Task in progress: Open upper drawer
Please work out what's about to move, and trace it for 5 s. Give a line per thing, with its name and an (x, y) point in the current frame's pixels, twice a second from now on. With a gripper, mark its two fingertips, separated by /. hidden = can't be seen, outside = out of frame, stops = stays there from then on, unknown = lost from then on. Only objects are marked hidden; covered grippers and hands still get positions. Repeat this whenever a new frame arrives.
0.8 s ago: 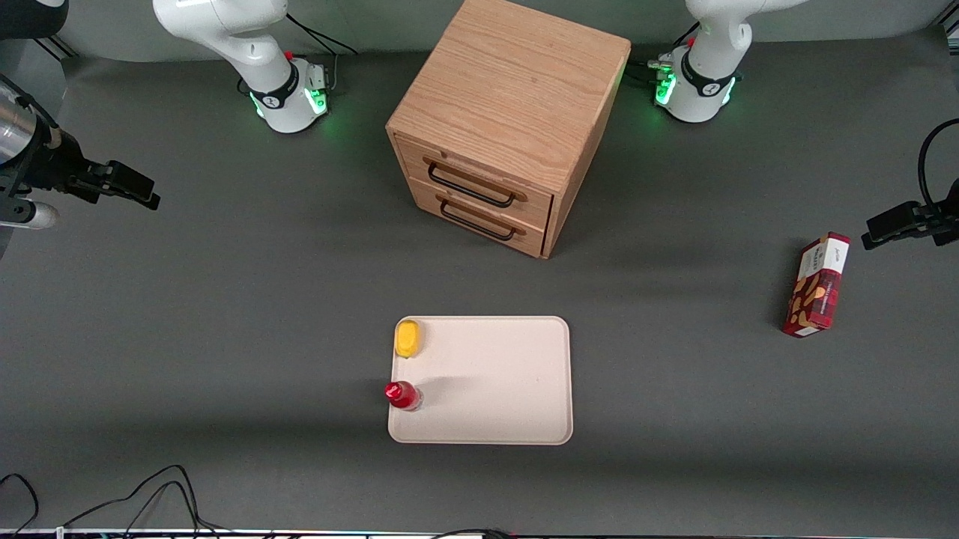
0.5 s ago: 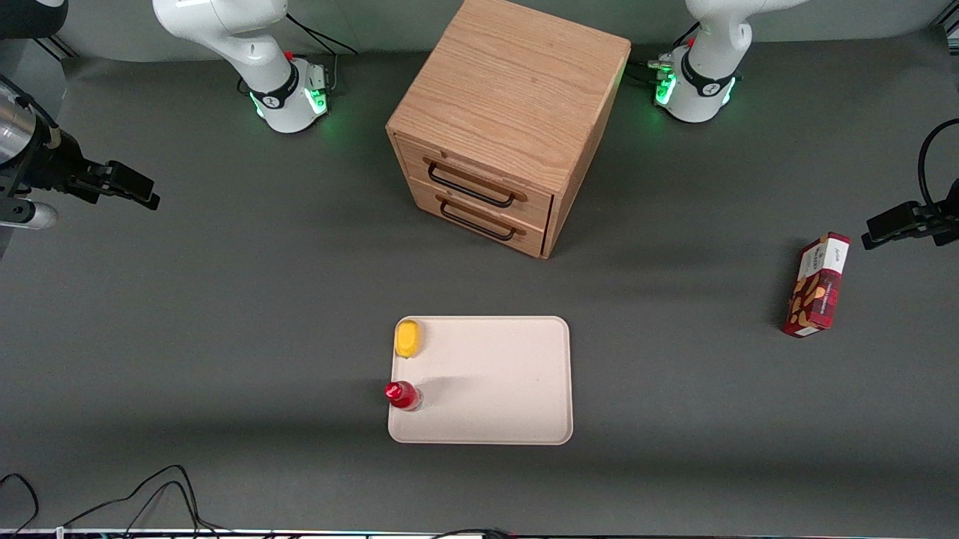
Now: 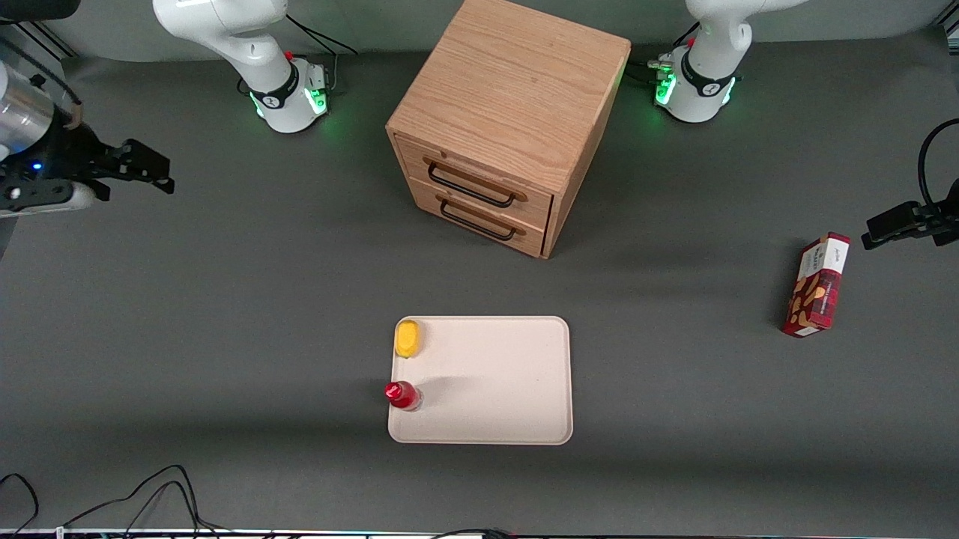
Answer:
upper wooden drawer with black handle: (505, 118) (505, 118) (505, 118) (505, 118) (505, 118) (502, 124) (486, 155) (470, 187) (457, 212) (448, 229) (447, 232)
gripper: (112, 196)/(171, 189) (212, 203)/(257, 164) (374, 209)/(398, 162) (429, 228)/(448, 186) (453, 228)/(472, 187) (455, 230)/(474, 191) (434, 272)/(456, 235) (416, 298)/(438, 262) (404, 323)/(428, 288) (380, 348)/(407, 312) (320, 351)/(355, 309)

